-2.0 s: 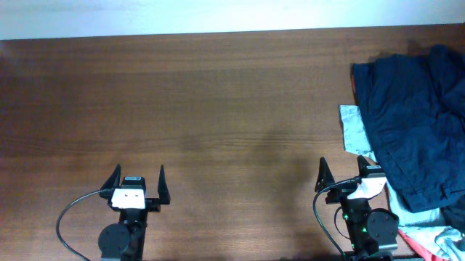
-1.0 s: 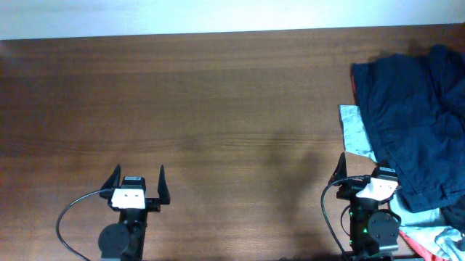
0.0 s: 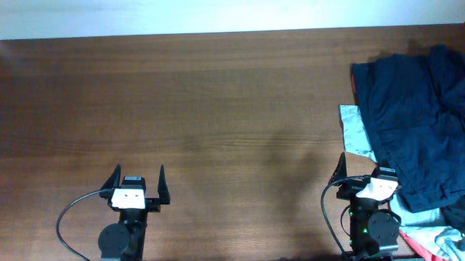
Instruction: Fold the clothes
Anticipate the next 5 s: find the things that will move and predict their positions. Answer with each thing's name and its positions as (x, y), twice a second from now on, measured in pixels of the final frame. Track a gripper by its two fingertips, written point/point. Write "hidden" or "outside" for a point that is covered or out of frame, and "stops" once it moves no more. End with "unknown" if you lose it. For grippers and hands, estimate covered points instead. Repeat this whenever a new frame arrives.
robot's right gripper: (344, 154)/(383, 160) (344, 154)/(383, 160) (344, 154)/(383, 160) (344, 154)/(383, 160) (344, 154)/(383, 160) (344, 154)/(383, 160) (344, 154)/(383, 160) (344, 154)/(383, 160) (344, 154)/(383, 160) (343, 153)/(384, 154) (363, 137)/(411, 142)

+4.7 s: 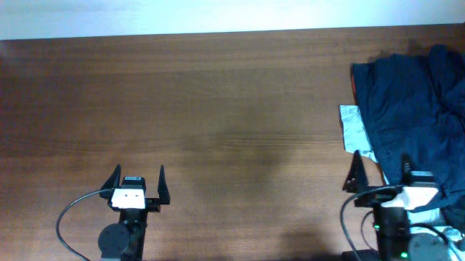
navy blue shorts: (420, 123) (420, 123) (420, 123) (420, 123) (420, 123) (420, 123) (420, 122) (418, 116) (402, 112) (354, 119) (296, 117)
robot's right gripper: (358, 150)/(404, 152) (357, 128)/(405, 133) (389, 136)/(412, 150) (409, 169)/(419, 184) (410, 195)/(417, 212) (413, 196)/(421, 216) (410, 206)/(410, 208) (408, 168)/(408, 168) (340, 120)/(341, 121) (239, 83)/(239, 83) (178, 76)/(205, 76)

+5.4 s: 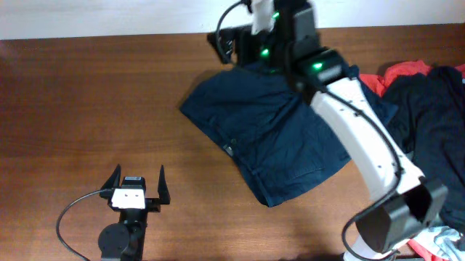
robot's left gripper: (120, 166)/(160, 167) (118, 165)/(159, 165) (133, 158)/(173, 166) (142, 143)/(182, 158) (190, 127)/(219, 141) (218, 138)/(247, 154) (228, 155)/(242, 162) (242, 168)/(264, 177) (246, 183)/(265, 182) (251, 182)/(270, 179) (255, 186)/(272, 184)
robot's right gripper: (210, 37)/(240, 29) (296, 61)/(325, 69) (395, 90)/(421, 112) (402, 92)/(428, 115) stops

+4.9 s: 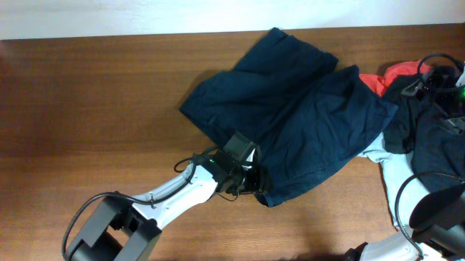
navy blue shorts: (291, 118) (291, 118) (289, 120) (272, 127) (251, 135) (243, 136) (239, 137) stops
robot's left gripper: (255, 185)/(272, 183) (261, 189)/(268, 188) (261, 188)/(261, 188) (223, 195)/(223, 195) (180, 186)/(181, 186) (164, 180)/(165, 180) (143, 181)/(175, 169) (144, 116)/(172, 107) (148, 108)/(177, 103) (158, 108)/(182, 104) (162, 113)/(184, 110)

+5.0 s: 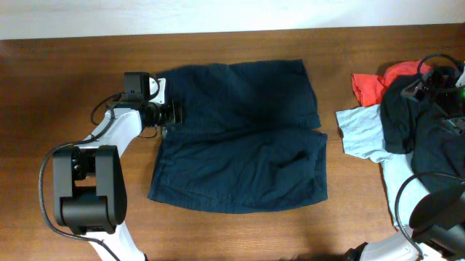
navy blue shorts: (238, 138) (238, 138) (238, 138) (236, 137) (231, 136) (226, 135) stops
robot's left gripper: (162, 113)/(184, 110) (160, 113)/(182, 110) (166, 116)/(178, 114) (171, 112)/(171, 112) (167, 110)/(167, 110) (153, 109)/(154, 109) (131, 105)/(163, 100) (128, 99)/(161, 93) (124, 100)/(157, 93) stops
robot's right gripper: (402, 92)/(428, 115) (402, 92)/(428, 115) (402, 92)/(428, 115) (402, 92)/(428, 115) (402, 92)/(428, 115) (402, 92)/(428, 115) (402, 92)/(428, 115) (412, 75)/(438, 96) (355, 96)/(365, 101) (312, 128)/(324, 128) (303, 131)/(316, 133)

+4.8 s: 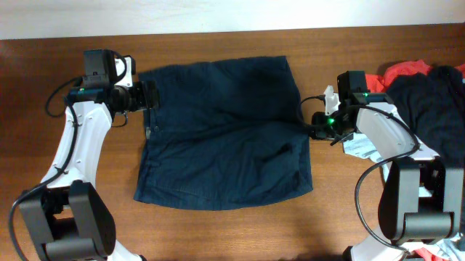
navy blue shorts: (223, 135) (223, 135) (225, 134) (226, 133) (226, 133) (226, 133) (226, 133) (227, 134) (231, 135) stops
robot's right gripper: (309, 133)/(322, 135) (301, 133)/(311, 135) (300, 123)/(301, 123) (304, 110)/(317, 112) (308, 123)/(335, 127) (310, 165)/(324, 167) (294, 175)/(305, 174) (305, 183)/(305, 183) (317, 193)/(317, 193) (316, 198)/(323, 199) (308, 122)/(312, 122)

